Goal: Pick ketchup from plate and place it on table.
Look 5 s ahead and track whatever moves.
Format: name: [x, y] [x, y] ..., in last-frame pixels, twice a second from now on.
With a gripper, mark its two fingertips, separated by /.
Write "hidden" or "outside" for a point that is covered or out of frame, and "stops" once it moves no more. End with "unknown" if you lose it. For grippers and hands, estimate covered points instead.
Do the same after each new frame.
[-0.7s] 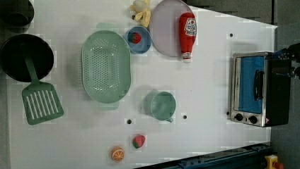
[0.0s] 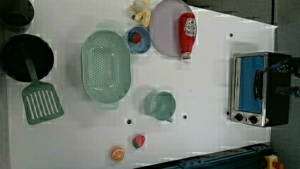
red plush ketchup bottle: [187, 35] [187, 35] [187, 35] [187, 35] [187, 35] [187, 34] [187, 32] [188, 30] [220, 39] [256, 52] [229, 77]
black two-finger robot gripper: [262, 72]/[275, 91] [236, 65]/[250, 81] [211, 57]/[226, 70] [196, 49]/[211, 56] [185, 42]/[199, 48] [182, 36]/[197, 40] [180, 33]/[194, 37] [180, 31]/[193, 35] [210, 39]/[222, 42] [245, 52]/[256, 53] [220, 76]/[232, 79]

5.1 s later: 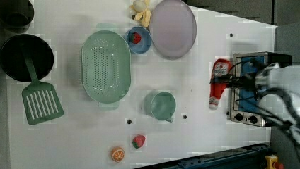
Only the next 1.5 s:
red plush ketchup bottle: [219, 82] [200, 89] [195, 88] [192, 87]
black two-finger robot gripper: [210, 81]/[223, 85] [192, 88]/[205, 92] [201, 81]/[214, 87] [207, 75]/[220, 83]

